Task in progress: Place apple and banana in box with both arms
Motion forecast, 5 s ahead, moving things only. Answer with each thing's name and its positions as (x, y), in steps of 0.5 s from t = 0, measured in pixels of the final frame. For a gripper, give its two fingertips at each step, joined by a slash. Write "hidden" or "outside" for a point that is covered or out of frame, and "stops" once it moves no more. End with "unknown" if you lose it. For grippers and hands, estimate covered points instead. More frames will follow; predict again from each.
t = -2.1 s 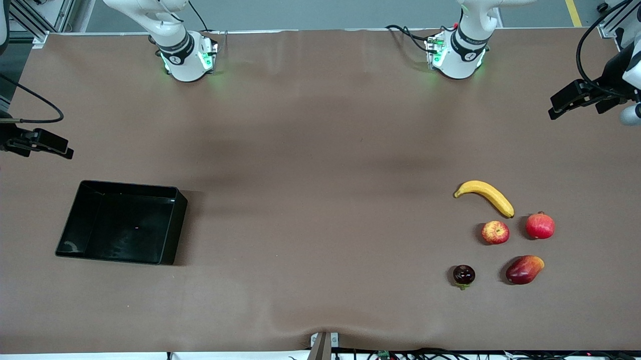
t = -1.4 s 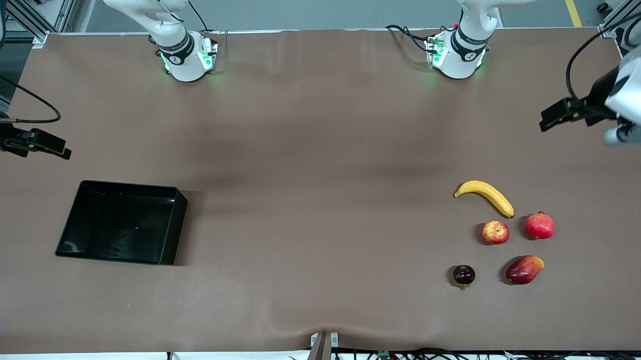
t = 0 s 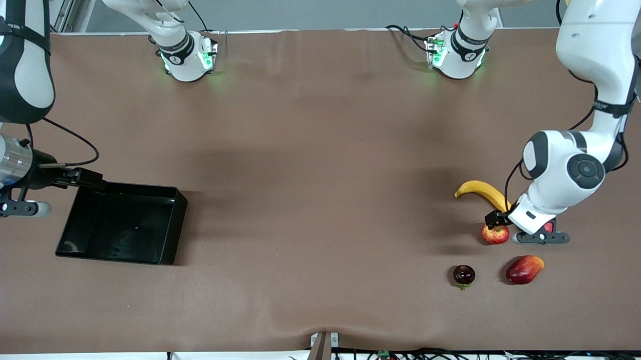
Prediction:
black box: (122, 222) (122, 222) (122, 222) (123, 222) (123, 222) (124, 222) (131, 223) (183, 216) (263, 204) (339, 187) (364, 179)
red-yellow apple: (495, 232) (495, 232) (495, 233) (493, 229) (491, 225) (486, 221) (459, 215) (448, 213) (448, 214) (446, 212) (437, 205)
robot's left gripper: (491, 227)/(520, 228) (483, 232)/(511, 232) (484, 234)/(506, 235) (486, 237)/(509, 238) (486, 227)/(512, 229) (472, 219)/(498, 220) (441, 215)/(467, 212) (429, 215)/(455, 209) (433, 217)/(458, 211) (431, 215)/(456, 209) (424, 211)/(448, 202)
robot's right gripper: (68, 185)/(103, 185) (61, 185)/(96, 187) (19, 201)/(56, 202) (32, 214)/(62, 214) (67, 223)/(92, 223) (79, 224)/(86, 224) (79, 232)/(80, 232) (126, 228)/(127, 228) (217, 211)/(218, 211) (290, 193)/(291, 193) (315, 182)/(317, 182)

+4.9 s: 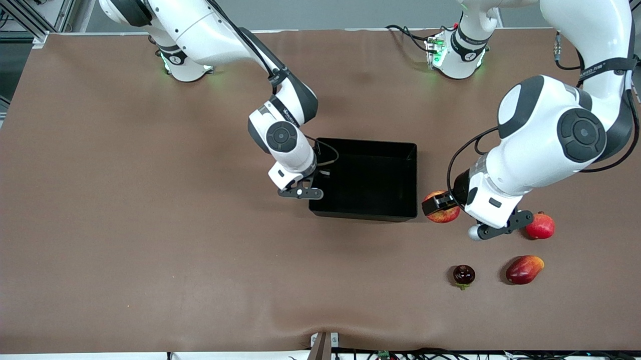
red-yellow apple: (441, 207) (418, 196) (381, 180) (386, 170) (391, 175) (393, 178) stops
robot's left gripper: (426, 211)/(450, 203) (403, 202)/(426, 192) (367, 186)/(391, 175) (374, 175)/(397, 164) (378, 179)/(399, 170) (384, 176)/(403, 168) (384, 183)/(402, 174) (384, 197)/(408, 184) (414, 213)/(442, 198) (477, 214)/(508, 202) (503, 214)/(532, 203)
robot's right gripper: (314, 182)/(316, 182) (306, 187)/(321, 187) (254, 196)/(284, 196) (171, 197)/(203, 192) (111, 171)/(145, 169) (32, 120)/(73, 120) (26, 106)/(67, 106) (31, 104)/(72, 105) (36, 105)/(77, 106) stops

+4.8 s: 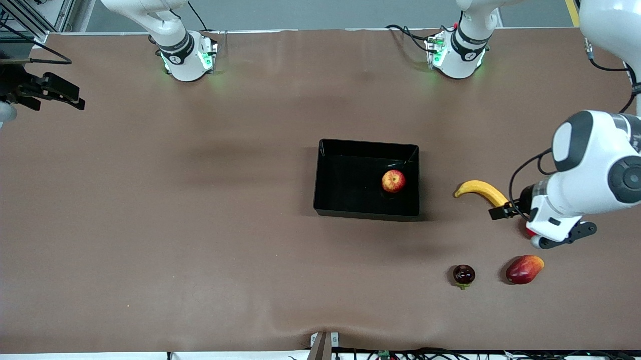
yellow banana: (487, 196) (487, 196) (487, 196) (487, 196) (487, 196) (485, 195) (475, 196) (403, 187) (369, 178) (354, 177) (349, 181)
robot's left gripper: (494, 214)/(525, 203) (505, 215)/(533, 205) (492, 213)/(514, 200) (486, 205)/(505, 193) (483, 200)/(500, 189) (487, 198)/(496, 193) (477, 199)/(488, 194) (410, 194)/(420, 188) (368, 181)/(378, 175) (354, 179)/(363, 173) (349, 184)/(359, 179)
robot's right gripper: (41, 107)/(82, 106) (36, 113)/(77, 112) (34, 114)/(76, 114) (30, 113)/(71, 114) (30, 113)/(71, 114) (30, 114)/(71, 115) (31, 115)/(72, 115) (33, 115)/(74, 116) (38, 119)/(78, 120) stops

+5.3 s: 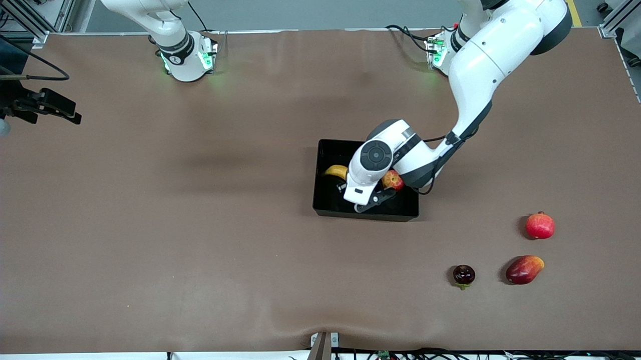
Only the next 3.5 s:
robot's left gripper: (346, 189)/(362, 181) (382, 212)/(407, 195) (466, 196)/(498, 180) (534, 171)/(571, 158) (543, 143)/(585, 134) (536, 115)/(577, 110) (532, 102)/(573, 98) (535, 100)/(577, 96)

